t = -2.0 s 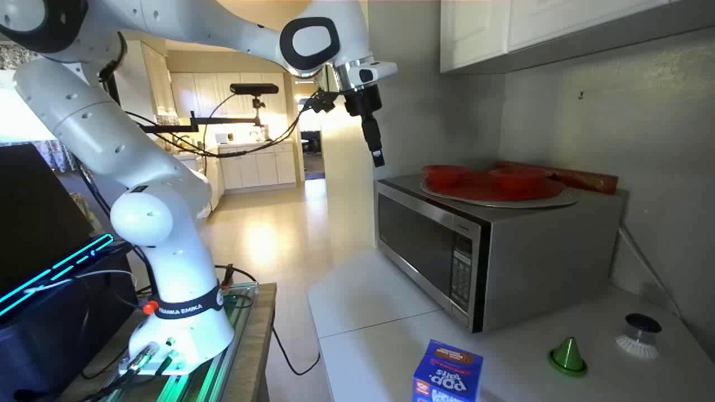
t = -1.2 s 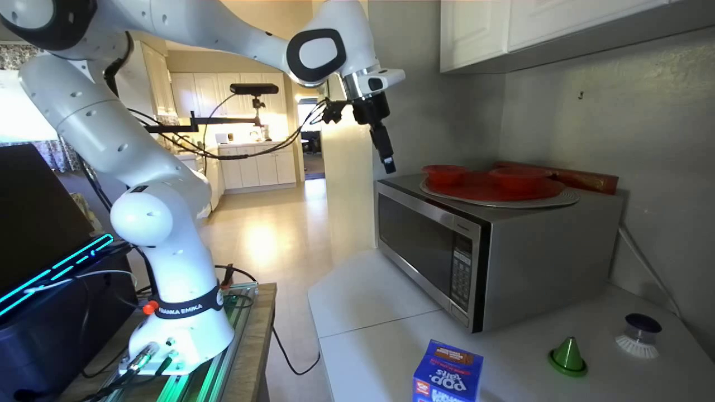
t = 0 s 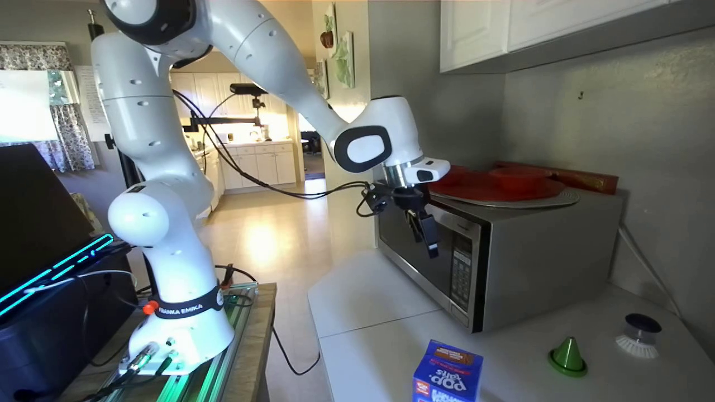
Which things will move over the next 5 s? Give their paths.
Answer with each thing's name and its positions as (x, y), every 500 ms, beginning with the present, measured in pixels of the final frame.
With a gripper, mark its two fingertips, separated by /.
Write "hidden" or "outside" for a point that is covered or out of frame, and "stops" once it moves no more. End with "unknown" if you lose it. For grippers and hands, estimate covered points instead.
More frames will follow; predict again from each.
gripper: (435, 257)/(421, 242) (440, 275)/(426, 258) (442, 300)/(431, 288) (446, 325)/(444, 322) (453, 324)/(453, 324) (455, 319)/(455, 319) stops

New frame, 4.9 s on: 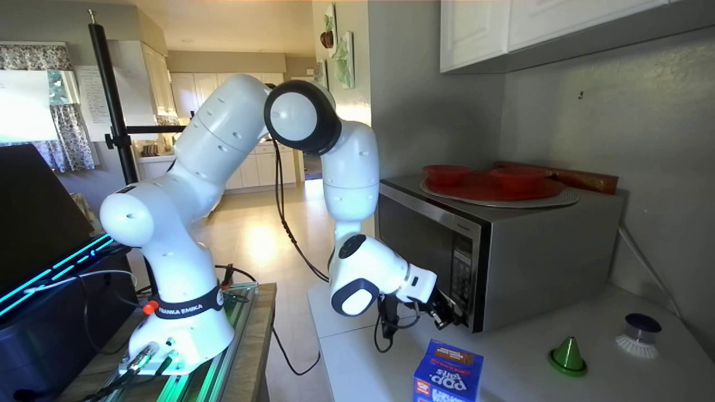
gripper: (458, 321)/(458, 320) (459, 321)/(459, 321) (467, 340)/(467, 340) (461, 353)/(461, 353) (446, 346)/(446, 345) (439, 322)/(438, 322) (439, 306)/(438, 306) (443, 310)/(443, 310) (442, 316)/(441, 316) (446, 315)/(446, 315) (452, 316)/(452, 316)

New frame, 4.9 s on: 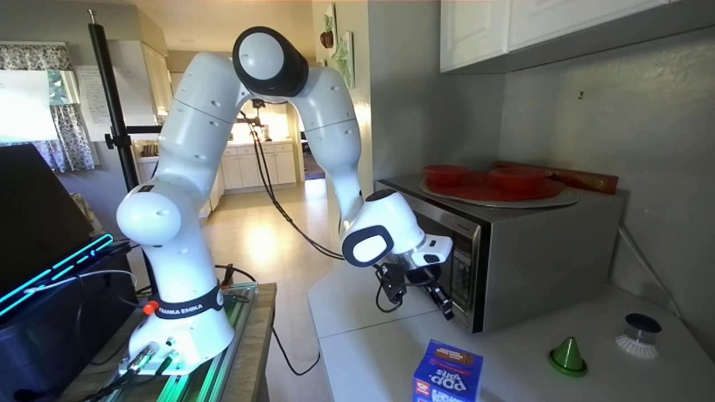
gripper: (450, 317)/(450, 316) (456, 317)/(456, 317) (457, 320)/(456, 320) (455, 318)/(455, 318) (456, 316)/(456, 316) (458, 315)/(458, 315) (459, 315)/(459, 315) (462, 316)/(462, 316) (473, 323)/(473, 322) (472, 325)/(472, 324) (465, 365)/(464, 365)

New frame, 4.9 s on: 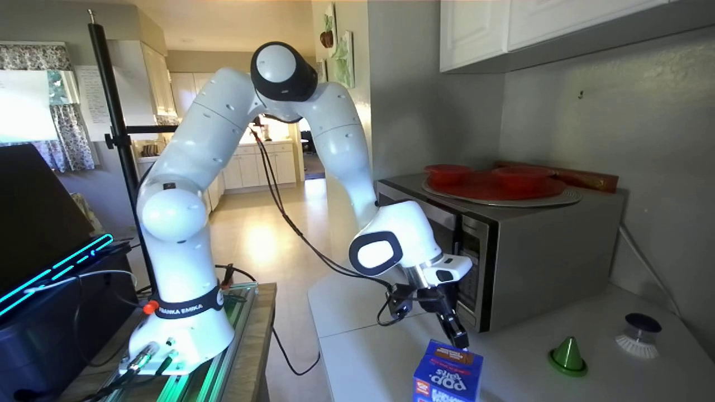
gripper: (468, 361)/(468, 360) (448, 358)/(447, 358) (420, 321)/(420, 321) (417, 250)/(417, 250) (408, 182)/(408, 182) (413, 168)/(413, 168) (414, 167)/(414, 167) (423, 158)/(423, 158) (434, 167)/(434, 167) (440, 178)/(440, 178) (445, 186)/(444, 185)

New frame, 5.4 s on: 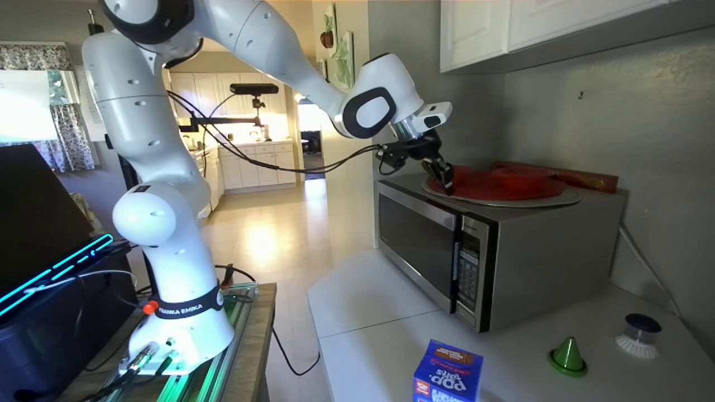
microwave door: (416, 243) (416, 243) (416, 243) (412, 244) (400, 246) (389, 247) (379, 248) (377, 248) (372, 248) (351, 245) (337, 241)
gripper: (452, 193)/(452, 193) (457, 200)/(457, 200) (460, 207)/(459, 207) (458, 207)/(458, 207) (431, 212)/(431, 212) (399, 197)/(399, 197) (399, 201)/(399, 200) (389, 216)/(389, 215) (381, 221)/(380, 221) (335, 219)/(335, 219) (360, 203)/(359, 203)

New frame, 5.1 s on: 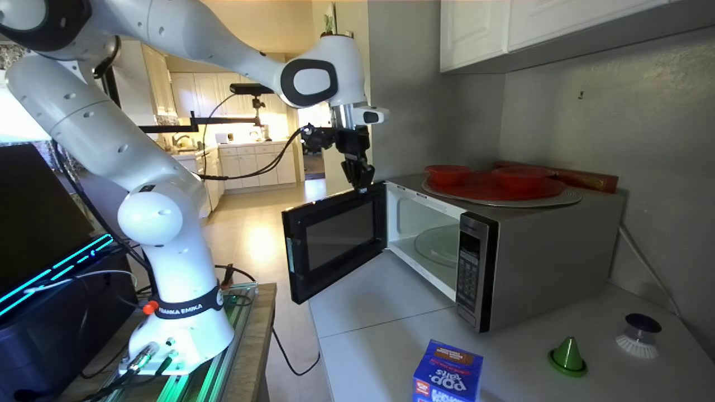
gripper: (363, 202)/(362, 201) (373, 189)/(364, 185) (383, 155)/(372, 144) (408, 144)/(400, 127) (428, 168)/(423, 149) (431, 169)/(426, 150) (431, 177)/(428, 156) (438, 179)/(437, 156) (445, 182)/(445, 158) (447, 180)/(448, 163) (449, 172)/(451, 158)

